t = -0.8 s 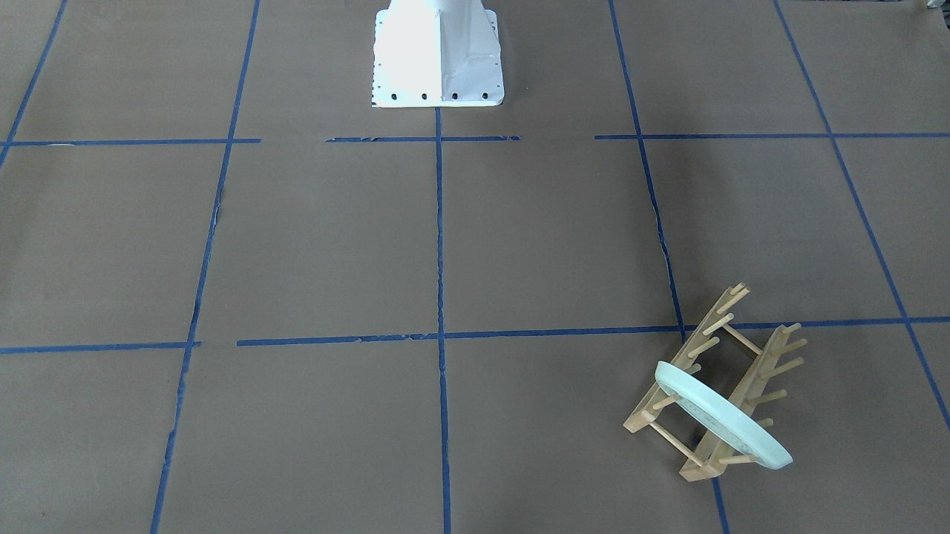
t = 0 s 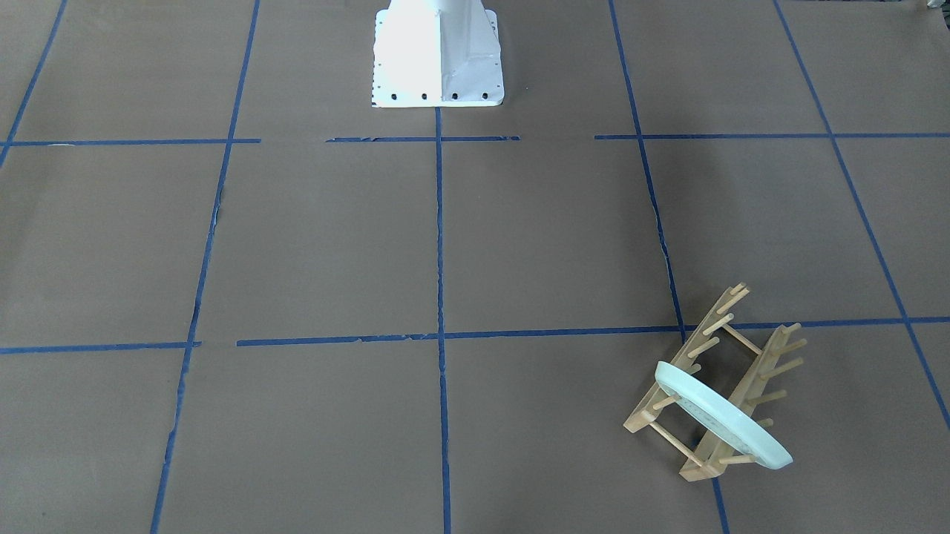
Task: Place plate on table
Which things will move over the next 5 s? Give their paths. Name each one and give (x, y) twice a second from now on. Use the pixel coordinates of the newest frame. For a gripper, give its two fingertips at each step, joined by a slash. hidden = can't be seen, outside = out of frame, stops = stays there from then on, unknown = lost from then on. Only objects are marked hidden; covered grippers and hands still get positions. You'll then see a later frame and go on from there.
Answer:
pale mint plate: (723, 415) (723, 415) (723, 415) (723, 415) (723, 415) (723, 415) (723, 415) (723, 415) (721, 418) (709, 393) (690, 347)
black robot gripper: outside outside outside (894, 302)/(887, 322) (830, 338)/(845, 366) (772, 373)/(806, 407) (762, 392)/(793, 428) (752, 411)/(780, 450) (752, 421)/(764, 442) (741, 398)/(744, 411) (721, 351)/(721, 365)

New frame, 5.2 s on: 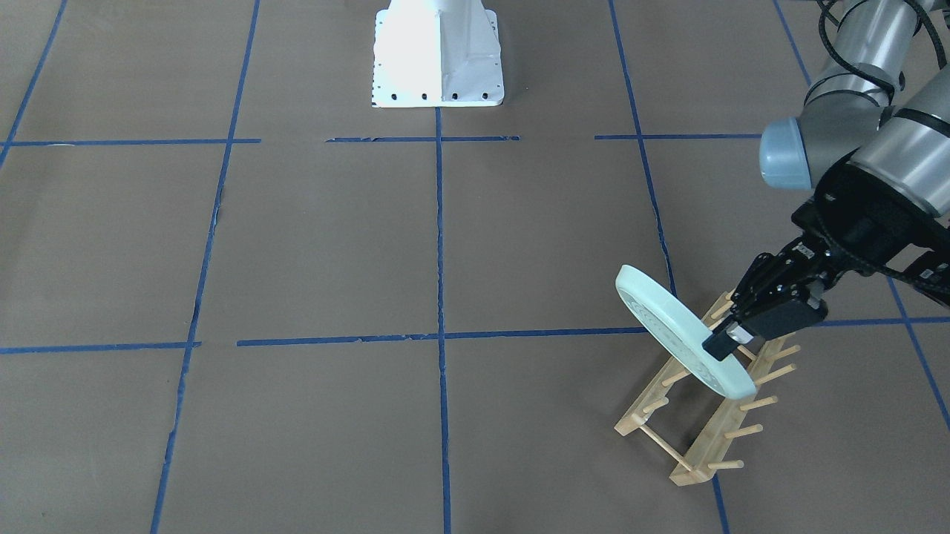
pale mint plate: (684, 332) (641, 291) (597, 250) (565, 221) stops
black robot gripper: (714, 337)/(714, 350) (647, 299)/(650, 311) (581, 261)/(586, 271) (561, 236)/(569, 246) (661, 243)/(670, 253) (761, 250)/(772, 261) (831, 255)/(843, 267) outside outside outside outside

